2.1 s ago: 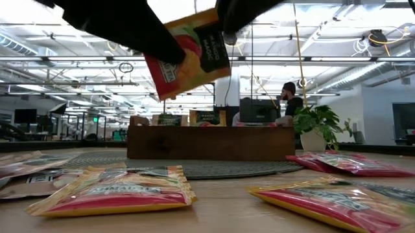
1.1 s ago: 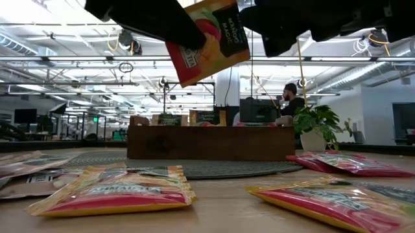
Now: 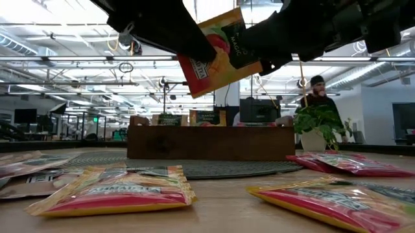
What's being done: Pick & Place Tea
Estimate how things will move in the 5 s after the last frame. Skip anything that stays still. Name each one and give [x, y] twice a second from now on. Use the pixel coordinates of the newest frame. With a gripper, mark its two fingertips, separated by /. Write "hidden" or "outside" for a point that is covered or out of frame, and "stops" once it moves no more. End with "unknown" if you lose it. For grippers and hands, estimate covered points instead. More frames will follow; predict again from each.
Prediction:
mango tea packet: [219, 53] [210, 58] [211, 71] [210, 89] [210, 106] [209, 118] [206, 122] [202, 125] [203, 125] [206, 124] hidden
left gripper: [214, 57]/[211, 54] [207, 45]/[204, 44] [165, 50]/[162, 50] outside outside outside outside outside outside outside outside
right gripper: [238, 39]/[261, 72] [239, 69]/[245, 70] [237, 72]/[241, 71] [231, 85]/[234, 84] [224, 97]/[227, 96] [216, 106]/[218, 105] [206, 109]/[208, 107] [196, 112]/[198, 110] [180, 105]/[183, 103] [163, 96]/[166, 95] [176, 120]/[179, 119]

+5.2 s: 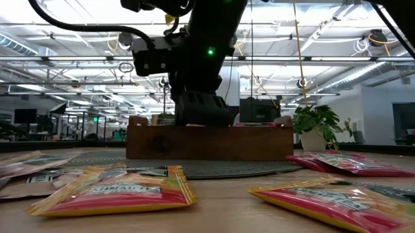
mango tea packet: hidden hidden [212, 127] hidden [214, 136] stops
mango tea packet: [120, 190] [120, 190] [120, 190] [120, 190] [120, 190] [120, 190] [120, 190] [120, 190] [120, 190] [125, 189] [133, 187]
left gripper: outside outside outside outside outside [40, 79]/[32, 74] [126, 94]/[117, 95] outside outside outside [101, 212]/[97, 191]
right gripper: [182, 129]/[185, 128] [188, 112]/[192, 111] [196, 105]/[199, 104] [203, 119]/[206, 117] [198, 64]/[202, 62] outside outside [217, 87]/[232, 61] [222, 88]/[239, 77] [213, 101]/[234, 116] [204, 150]/[211, 146]

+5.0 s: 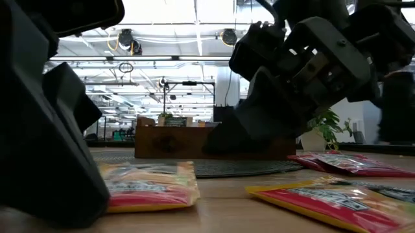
mango tea packet: [133, 187] [167, 179] [179, 175] [193, 171] [201, 168] [196, 164] [187, 171] [183, 176] stops
beige vanilla tea packet: hidden [62, 181] [81, 178] [93, 176] [101, 176] hidden [101, 175] stops
beige vanilla tea packet: hidden [16, 176] [16, 170] [24, 172] [29, 173] [29, 175] [31, 173] [32, 171] [32, 171] [45, 165] [49, 164]
beige vanilla tea packet: hidden hidden hidden hidden [10, 168] hidden [14, 166] [14, 166] [14, 166] [18, 161] [13, 162]
left gripper: [101, 212]/[97, 191] [133, 193]/[126, 184] [154, 185]/[149, 181] [179, 184]/[174, 181] [195, 186]/[189, 181] [171, 192]/[175, 180] outside outside outside outside outside
right gripper: [204, 150]/[211, 146] [213, 161]/[219, 157] [210, 161]/[219, 153] [213, 161]/[218, 156] [215, 162]/[219, 159] [214, 156]/[218, 153] [216, 96]/[207, 114] [202, 64]/[188, 94] [176, 70]/[167, 98] [181, 82]/[171, 107] [178, 95]/[169, 116]

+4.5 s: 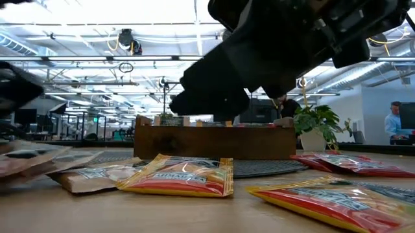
mango tea packet: [181, 175] [180, 175] [180, 175] [182, 178] [171, 188] [168, 189] [167, 186] [165, 183] [210, 196] [223, 199] [229, 200]
wooden tea box: [215, 140] [215, 140] [215, 140] [215, 140] [215, 140] [216, 140] [216, 140] [217, 140] [227, 140] [231, 140] [232, 140]
beige vanilla tea packet: [99, 175] [99, 175] [99, 175] [106, 176] [97, 178] [99, 177] [101, 175] [104, 173] [139, 168] hidden [166, 151]
beige vanilla tea packet: [45, 165] [49, 164] [49, 164] [68, 159] [71, 160] [61, 156] [50, 144] [39, 133] [121, 148] [149, 151] [151, 156]
beige vanilla tea packet: [18, 161] [13, 162] [13, 162] [29, 162] [29, 161] [28, 160] [32, 158] [36, 155] [78, 156] [91, 156] [87, 159]
round woven placemat: [184, 162] [184, 162] [184, 162] [184, 162] [184, 162] [185, 162] [186, 162] [187, 162] [197, 160] [201, 160] [203, 160]
red tea packet: [360, 165] [360, 165] [360, 165] [360, 165] [360, 165] [360, 165] [361, 165] [362, 165] [375, 165] [381, 165] [383, 165]
red tea packet: [327, 162] [327, 162] [327, 162] [327, 162] [327, 162] [328, 162] [329, 162] [329, 162] [343, 162] [349, 162] [351, 162]
left gripper: outside outside outside outside outside outside outside [78, 167]/[88, 159] [118, 170]/[121, 164] [136, 172]/[137, 166] [132, 164]/[133, 158]
right gripper: [181, 82]/[171, 107] [178, 95]/[169, 116] [176, 89]/[167, 110] [174, 76]/[165, 102] [168, 65]/[161, 96] [170, 85]/[162, 110] [172, 106]/[162, 126] [174, 126]/[162, 142] [184, 148]/[180, 150] [182, 149]/[185, 150] [182, 143]/[185, 144]

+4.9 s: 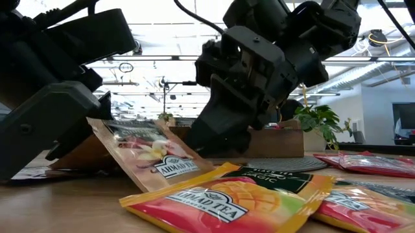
mango tea packet: [228, 199] [234, 201] [241, 202] stops
beige vanilla tea packet: [165, 154] [167, 138] [168, 123] [180, 115] [194, 110] [193, 121] [187, 127] [186, 130] stops
beige vanilla tea packet: [150, 155] [154, 158] [158, 161] [163, 168] [167, 175] stops
beige vanilla tea packet: [91, 157] [70, 167] [48, 178] [44, 180] stops
left gripper: [135, 172]/[136, 166] [122, 134]/[121, 129] [109, 97]/[107, 93] [102, 89]/[99, 86] [96, 89]/[94, 85] [93, 93]/[91, 89] [92, 94]/[90, 90] [88, 106]/[86, 102] [121, 117]/[118, 113] [163, 140]/[159, 137] [171, 151]/[167, 148]
right gripper: [182, 148]/[185, 149] [182, 123]/[185, 124] [182, 99]/[186, 100] [189, 93]/[190, 96] [198, 92]/[195, 97] [197, 104]/[193, 108] [194, 111]/[196, 113] [210, 96]/[213, 96] [246, 93]/[249, 94] [273, 103]/[277, 103] [289, 120]/[293, 121]

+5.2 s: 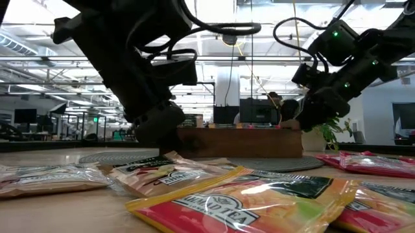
left gripper: [174, 155]/[170, 153] [172, 117]/[169, 115] [171, 78]/[168, 76] [154, 16]/[150, 14] [118, 19]/[115, 17] outside [379, 127]/[375, 125] [372, 146]/[368, 144] [381, 129]/[377, 127] [366, 148]/[362, 146] [365, 157]/[361, 155]
right gripper: [295, 127]/[299, 128] [289, 121]/[292, 122] [282, 116]/[286, 116] [330, 65]/[338, 88] [332, 73]/[337, 55] outside [341, 65]/[362, 67] [359, 95]/[367, 74] [372, 117]/[379, 115] [376, 148]/[385, 144] [382, 154]/[390, 151]

